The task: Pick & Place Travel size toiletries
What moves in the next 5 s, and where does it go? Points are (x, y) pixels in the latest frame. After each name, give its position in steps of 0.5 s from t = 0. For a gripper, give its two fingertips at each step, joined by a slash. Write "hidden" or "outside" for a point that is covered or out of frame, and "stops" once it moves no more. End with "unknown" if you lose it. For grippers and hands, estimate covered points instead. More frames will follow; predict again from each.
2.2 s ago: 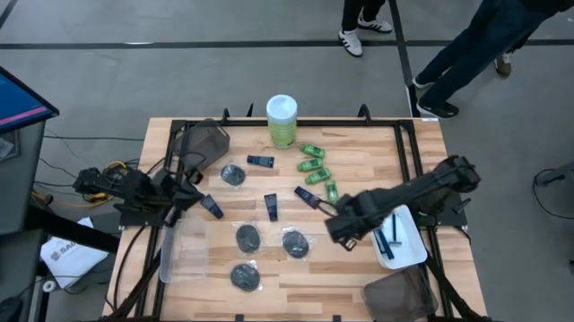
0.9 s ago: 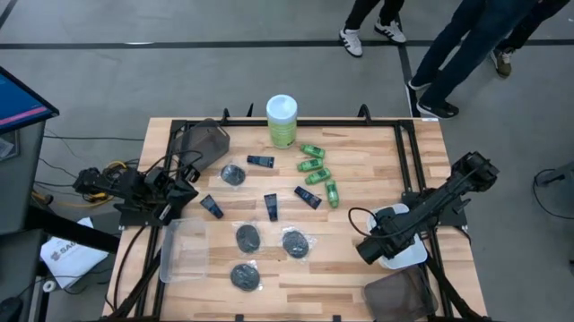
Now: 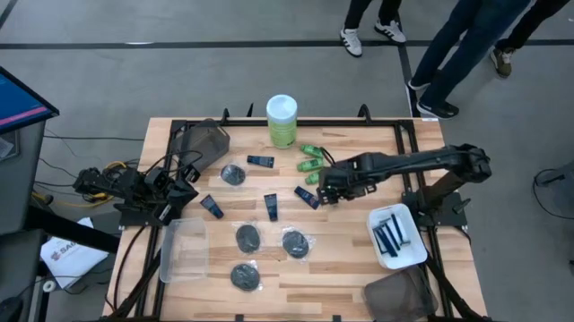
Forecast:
robot's right gripper: (331, 199)/(345, 195) (326, 202)/(340, 199) (324, 209)/(337, 204) (326, 208)/(332, 206) (317, 203)/(320, 195) (324, 209)/(321, 196) (324, 206)/(323, 197) (315, 197)/(324, 187) (324, 194)/(336, 182) (325, 197)/(333, 187) (325, 194)/(330, 189)

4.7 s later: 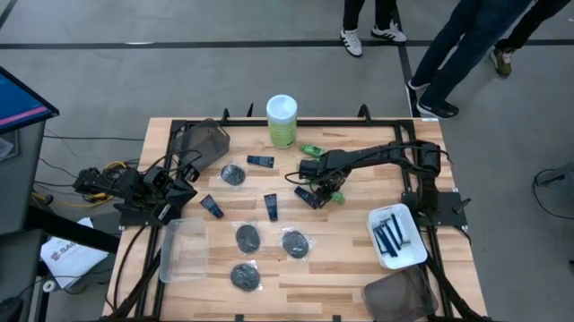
small green bottle: (335, 194) (328, 191) (325, 216) hidden hidden hidden (394, 302) stops
robot's right gripper: (326, 195)/(332, 188) (317, 193)/(322, 187) (315, 214)/(318, 207) (366, 280)/(371, 271) (387, 303)/(391, 294) (386, 307)/(392, 294) (332, 257)/(339, 242) (316, 184)/(323, 171) (308, 185)/(308, 172) (309, 185)/(308, 174) (306, 181)/(308, 174)

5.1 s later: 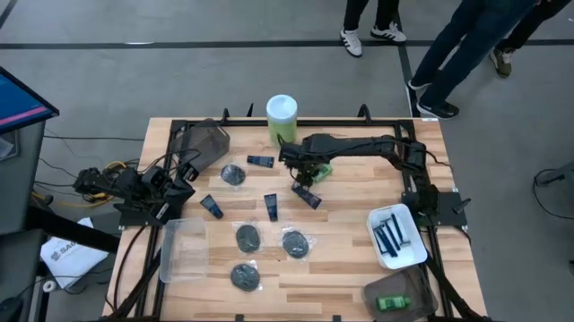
small green bottle: (321, 174) (321, 174) (321, 174) (318, 174) (319, 177) (319, 179) (313, 186) (328, 233) hidden hidden hidden
robot's right gripper: (304, 179)/(308, 171) (306, 167)/(322, 166) (317, 171)/(333, 172) (312, 170)/(327, 172) (312, 176)/(326, 178) (315, 179)/(322, 180) (308, 183)/(315, 181) (320, 229)/(327, 224) (366, 279)/(375, 275) (402, 296)/(412, 294) (395, 294)/(408, 291)

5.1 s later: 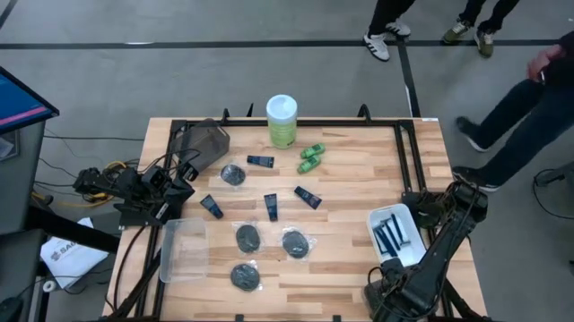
robot's right gripper: (395, 296)/(410, 293) (341, 242)/(356, 235) (317, 180)/(319, 166) (312, 170)/(307, 156) (301, 174)/(296, 162) (302, 178)/(298, 167) (302, 176)/(299, 169) (303, 180)/(301, 173) (299, 177)/(299, 175) (304, 165)/(310, 160) (307, 160)/(321, 159)

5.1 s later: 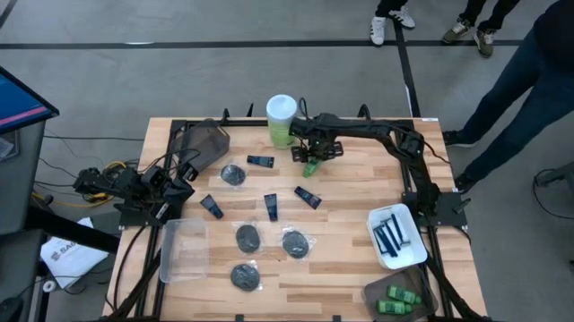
small green bottle: (311, 166) (314, 167) (314, 167) (314, 168) (322, 194) (352, 250) hidden hidden hidden (375, 301) (375, 301)
robot's right gripper: (307, 162)/(321, 160) (306, 164)/(320, 164) (307, 163)/(320, 161) (309, 163)/(315, 161) (309, 187)/(316, 182) (355, 254)/(364, 251) (384, 289)/(394, 288) (378, 298)/(388, 294) (374, 294)/(390, 287) (329, 206)/(339, 195) (316, 141)/(328, 134)

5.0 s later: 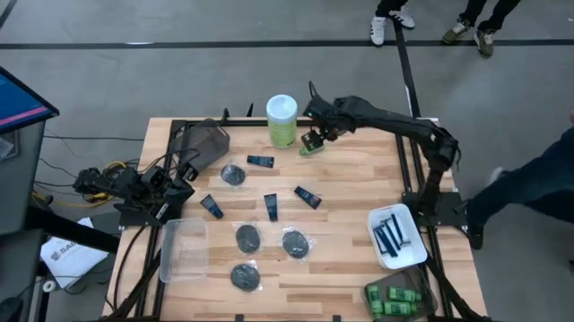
small green bottle: (312, 148) (312, 148) (312, 148) (312, 149) (313, 149) (313, 150) (323, 153) stops
robot's right gripper: (315, 141)/(328, 135) (310, 146)/(324, 141) (306, 144)/(320, 140) (308, 144)/(322, 140) (316, 153)/(331, 148) (303, 140)/(319, 141) (311, 148)/(326, 148) (315, 162)/(330, 157) (315, 149)/(330, 145) (317, 149)/(332, 145) (317, 157)/(331, 155)

